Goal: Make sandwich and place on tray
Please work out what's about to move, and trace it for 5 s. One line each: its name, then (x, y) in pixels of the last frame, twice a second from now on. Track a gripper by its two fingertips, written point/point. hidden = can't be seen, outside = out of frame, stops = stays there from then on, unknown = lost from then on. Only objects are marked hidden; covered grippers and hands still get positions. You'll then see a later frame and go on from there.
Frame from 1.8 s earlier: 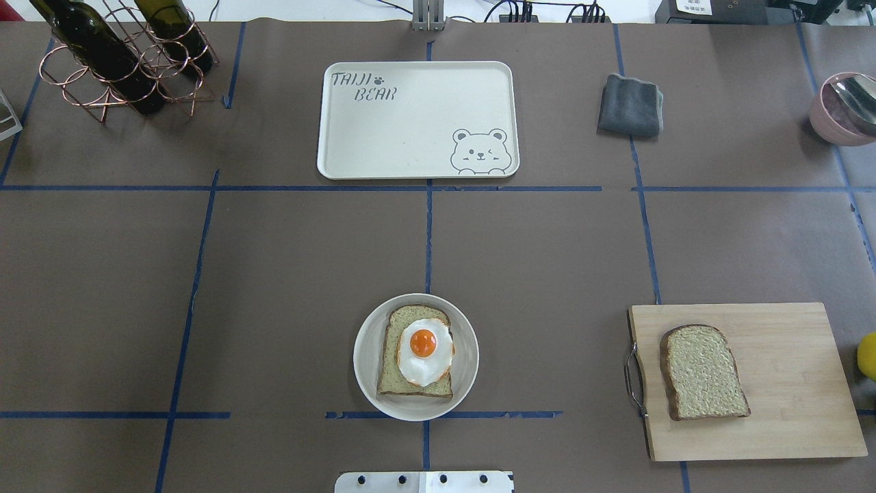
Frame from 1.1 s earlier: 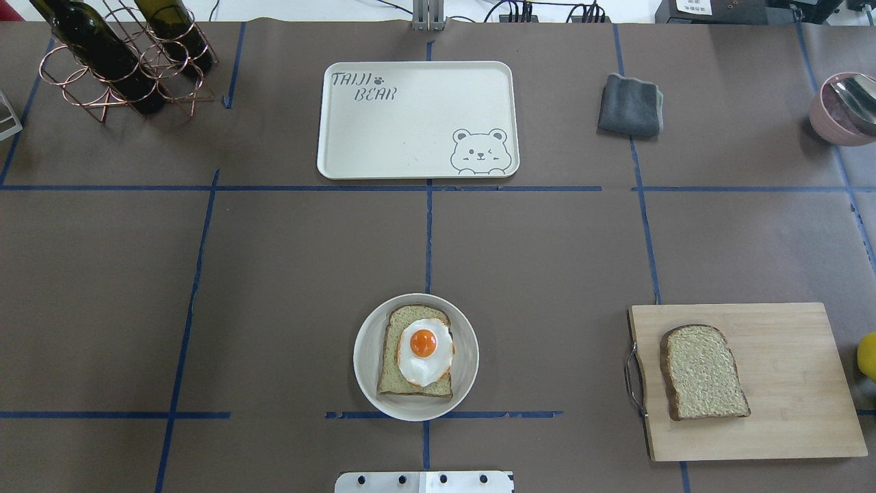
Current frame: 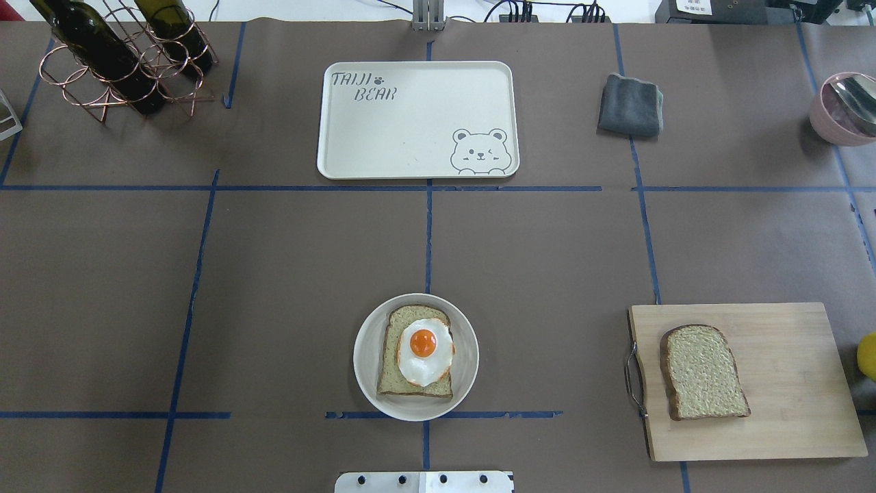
plain bread slice: (702, 373) (702, 373) (702, 373) (702, 373) (702, 373) (703, 373) (705, 373) (706, 373) (697, 374) (650, 355) (587, 327)
robot's right gripper: (838, 227)/outside (763, 291)/(803, 287) (722, 337)/(762, 333) (715, 356)/(745, 353) (720, 365)/(744, 362) (719, 369)/(739, 366) (720, 371)/(734, 369) (725, 373)/(728, 373) (721, 371)/(723, 371) (703, 365)/(704, 364) (619, 328)/(621, 328)

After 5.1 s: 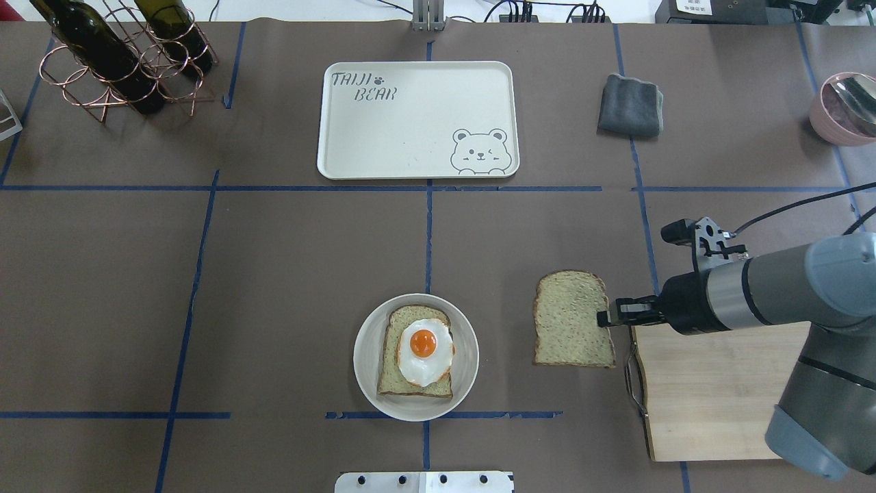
plain bread slice: (572, 320) (461, 321) (422, 341) (418, 349) stops
robot's right gripper: (595, 319)/(597, 320) (483, 322)/(485, 322) (448, 345)/(450, 345) (446, 349)/(449, 349) (441, 336)/(476, 337) (492, 275)/(543, 275) (599, 220)/(648, 210) (771, 198)/(814, 177) outside outside outside

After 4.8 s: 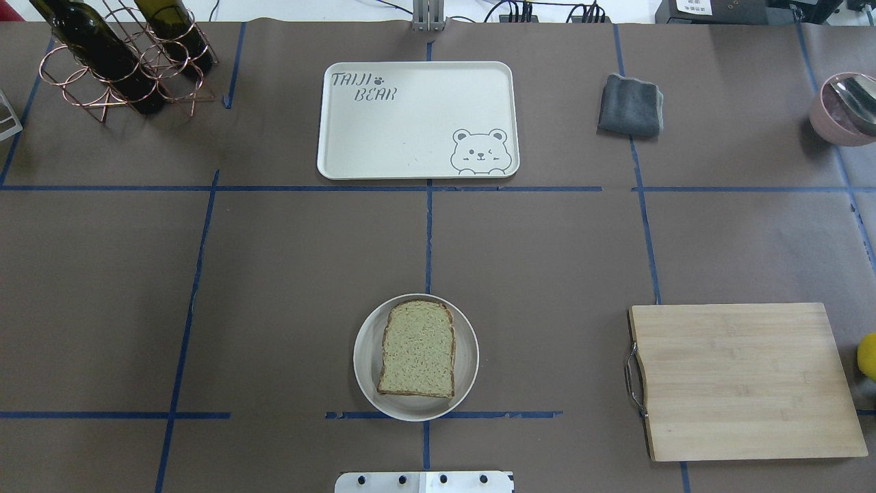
plain bread slice: (418, 349) (418, 349) (418, 349) (418, 349) (418, 349) (418, 349) (418, 349) (421, 348) (426, 341) (427, 268) (430, 199)
round white plate: (416, 357) (416, 357) (416, 357) (416, 357) (416, 357) (416, 357) (417, 357) (419, 356) (422, 349) (419, 277) (420, 206)
bread slice with egg: (416, 352) (416, 352) (416, 352) (416, 352) (416, 352) (416, 352) (417, 352) (419, 351) (424, 344) (421, 273) (421, 204)
robot's left gripper: outside (52, 186)/(89, 201) (174, 246)/(216, 248) (264, 299)/(309, 297) (327, 328)/(366, 323) (348, 344)/(376, 342) (353, 352)/(372, 350) (362, 353)/(365, 353) (366, 344)/(368, 344) (359, 281)/(361, 280) (361, 195)/(363, 195)

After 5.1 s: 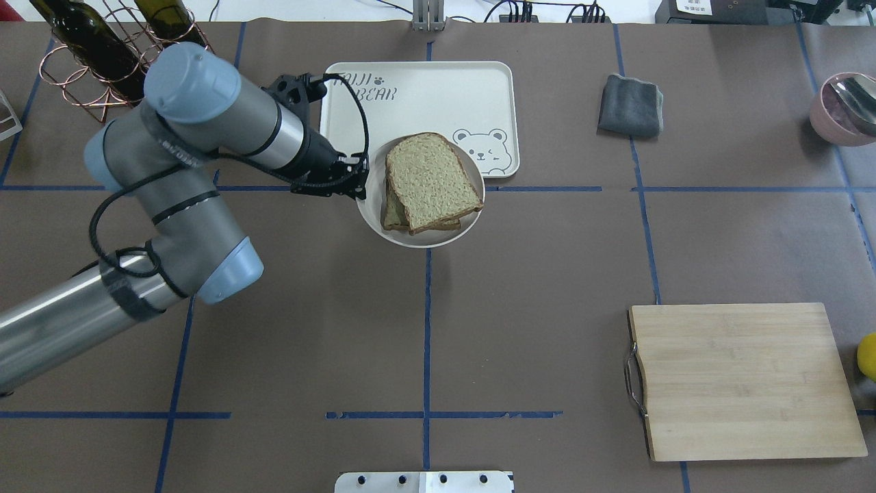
plain bread slice: (431, 183) (427, 145) (424, 107) stops
round white plate: (420, 190) (416, 152) (413, 114) stops
bread slice with egg: (422, 189) (417, 151) (413, 112) stops
robot's left gripper: (365, 177)/(367, 176) (372, 118)/(374, 118) (362, 112)/(363, 112) (361, 110)/(365, 109) (351, 108)/(387, 98) (334, 100)/(377, 91) (223, 107)/(269, 109) (57, 111)/(105, 129) outside outside outside

